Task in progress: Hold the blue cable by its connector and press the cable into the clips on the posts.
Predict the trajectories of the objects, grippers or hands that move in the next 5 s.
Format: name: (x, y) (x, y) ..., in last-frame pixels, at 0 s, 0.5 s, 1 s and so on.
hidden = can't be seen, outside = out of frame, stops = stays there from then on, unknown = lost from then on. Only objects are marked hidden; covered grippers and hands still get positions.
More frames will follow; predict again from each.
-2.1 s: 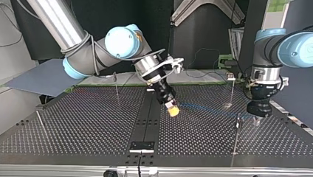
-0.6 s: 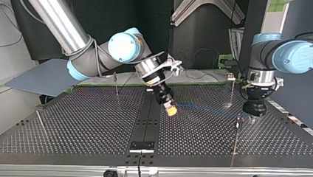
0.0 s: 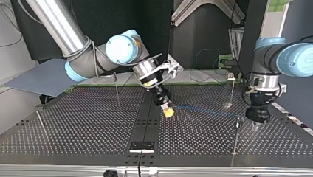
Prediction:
blue cable: (220, 113) (219, 114) (219, 117) (218, 120) (218, 123) (218, 124) (218, 124) (218, 126) (218, 126) stops
robot's left gripper: (256, 130) (256, 132) (258, 136) (253, 136) (255, 136) (256, 137) (257, 134) (257, 127) (254, 117) (250, 111) (252, 109)
robot's right gripper: (170, 110) (166, 112) (162, 115) (158, 120) (160, 124) stops

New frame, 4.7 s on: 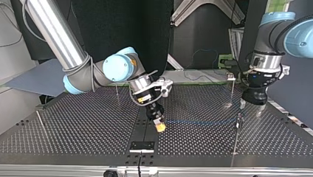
robot's left gripper: (251, 111) (250, 108) (246, 107) (248, 108) (245, 108) (244, 108) (238, 107) (235, 108) (232, 115) (223, 116) (220, 125)

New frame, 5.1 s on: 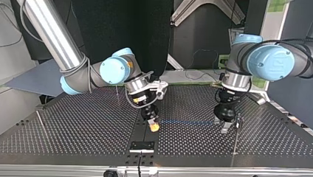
blue cable: (216, 123) (216, 123) (216, 123) (216, 121) (215, 115) (212, 103) (211, 93) (210, 89) (207, 89) (205, 89) (202, 89)
robot's left gripper: (221, 127) (224, 129) (225, 128) (230, 125) (224, 121) (209, 108) (199, 95) (191, 85) (183, 82) (176, 78) (168, 73)
robot's right gripper: (156, 124) (156, 124) (157, 124) (158, 123) (157, 116) (155, 105) (153, 97) (150, 88) (146, 77) (139, 69) (134, 62)

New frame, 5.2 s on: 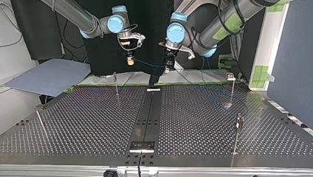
blue cable: (201, 89) (198, 89) (196, 88) (195, 86) (195, 82) (195, 78) (196, 76) (196, 76) (196, 76) (194, 79) (192, 81)
robot's left gripper: (167, 72) (162, 70) (156, 67) (150, 67) (146, 64) (140, 68) (136, 70) (130, 70) (128, 71) (125, 74) (122, 74)
robot's right gripper: (132, 61) (126, 60) (120, 59) (110, 63) (104, 64) (97, 65) (100, 65) (104, 65) (100, 67) (94, 71) (91, 72)

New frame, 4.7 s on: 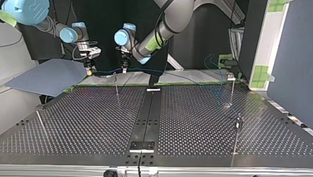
robot's left gripper: (125, 72) (121, 75) (124, 74) (125, 76) (127, 77) (128, 80) (127, 80) (130, 76) (132, 77) (130, 84) (132, 83)

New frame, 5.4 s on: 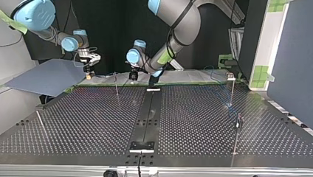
blue cable: (190, 86) (189, 88) (188, 91) (187, 94) (187, 95) (188, 92) (189, 88) (189, 85) stops
robot's left gripper: (132, 83) (135, 86) (136, 89) (137, 90) (136, 88) (133, 85) (129, 85) (131, 73) (127, 70) (122, 68) (118, 65)
robot's right gripper: (91, 76) (91, 78) (86, 83) (81, 85) (81, 85) (83, 85) (85, 83) (87, 82) stops

